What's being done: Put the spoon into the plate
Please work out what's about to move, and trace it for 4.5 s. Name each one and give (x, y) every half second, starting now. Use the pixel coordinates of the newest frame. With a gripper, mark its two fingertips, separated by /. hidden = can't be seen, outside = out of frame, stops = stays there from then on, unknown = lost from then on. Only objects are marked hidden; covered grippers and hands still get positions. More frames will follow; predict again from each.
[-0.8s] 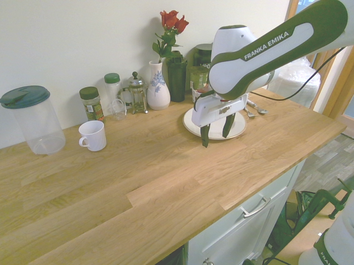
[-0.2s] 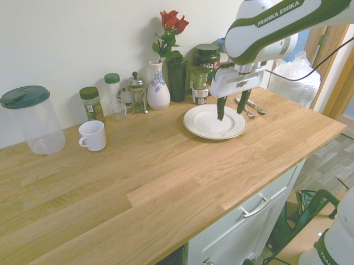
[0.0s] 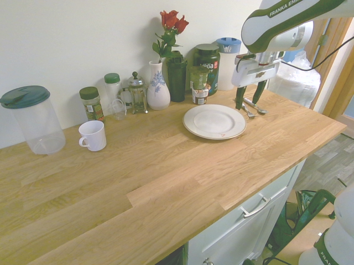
metal spoon: (255, 106) (255, 106) (255, 106) (255, 106) (255, 106) (257, 106) (259, 103) (256, 97) (232, 93) (220, 105)
gripper: (255, 102)/(240, 107) (272, 100)/(259, 104) (273, 98)/(258, 101) (263, 99)/(249, 102) (262, 100)/(249, 102) (260, 101)/(253, 102) (257, 101)/(256, 102) (259, 88)/(258, 88) (233, 77)/(233, 77) (213, 103)/(212, 103)

